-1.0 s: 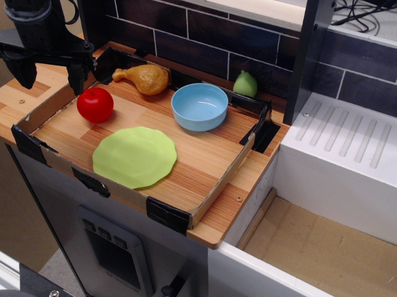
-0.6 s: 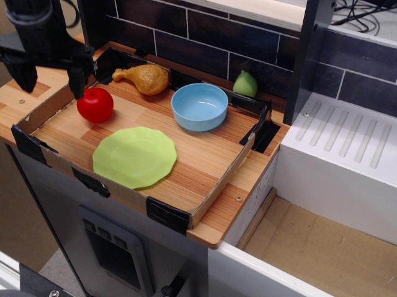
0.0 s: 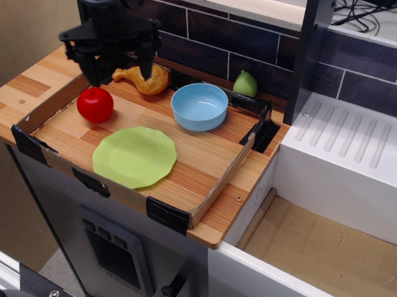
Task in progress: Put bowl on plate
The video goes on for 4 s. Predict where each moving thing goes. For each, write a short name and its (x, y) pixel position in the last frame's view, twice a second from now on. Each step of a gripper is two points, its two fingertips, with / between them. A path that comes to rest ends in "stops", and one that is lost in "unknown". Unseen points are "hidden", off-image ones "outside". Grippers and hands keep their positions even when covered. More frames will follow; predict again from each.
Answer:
light blue bowl: (200, 107) (200, 107) (200, 107) (204, 108) (206, 103) (189, 95) (131, 115) (127, 133) (125, 142)
black robot gripper: (97, 87)/(147, 80) (143, 104)/(189, 93) (158, 119)/(202, 108) (170, 123)/(198, 116) (175, 117)/(187, 113) (155, 111)/(166, 106) (97, 131)/(108, 127) (93, 146)/(104, 144) (89, 153)/(102, 150)

